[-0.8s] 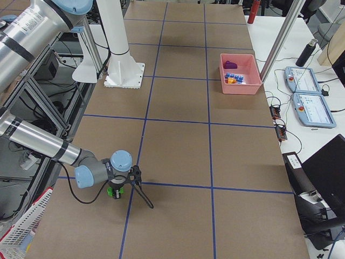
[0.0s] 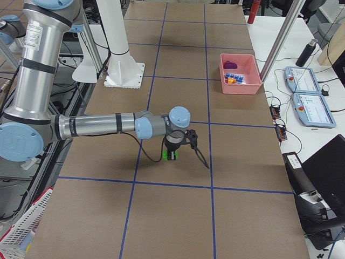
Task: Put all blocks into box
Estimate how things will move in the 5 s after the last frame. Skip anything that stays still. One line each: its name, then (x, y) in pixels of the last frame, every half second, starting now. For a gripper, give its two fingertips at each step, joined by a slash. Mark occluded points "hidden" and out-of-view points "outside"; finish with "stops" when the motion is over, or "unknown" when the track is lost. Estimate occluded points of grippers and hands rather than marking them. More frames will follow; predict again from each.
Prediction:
green block: (170, 155) (199, 127) (227, 99) (234, 86) (241, 73) (242, 67) (236, 68) (229, 70) stops
robot's right gripper: (169, 152)/(169, 158) (201, 121)/(202, 126) (225, 97)/(226, 102) (238, 79)/(238, 84) (243, 69)/(243, 72) (241, 62)/(240, 66) (235, 57)/(234, 61) (235, 47)/(232, 56) (237, 48)/(235, 57) (236, 62)/(236, 71) (226, 97)/(229, 109)

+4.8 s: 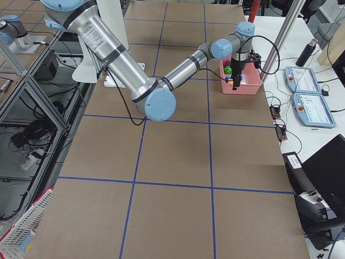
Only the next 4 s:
robot's right gripper: (232, 79)/(234, 90) (214, 124)/(219, 138) (189, 148)/(192, 165) (174, 156)/(174, 174) stops

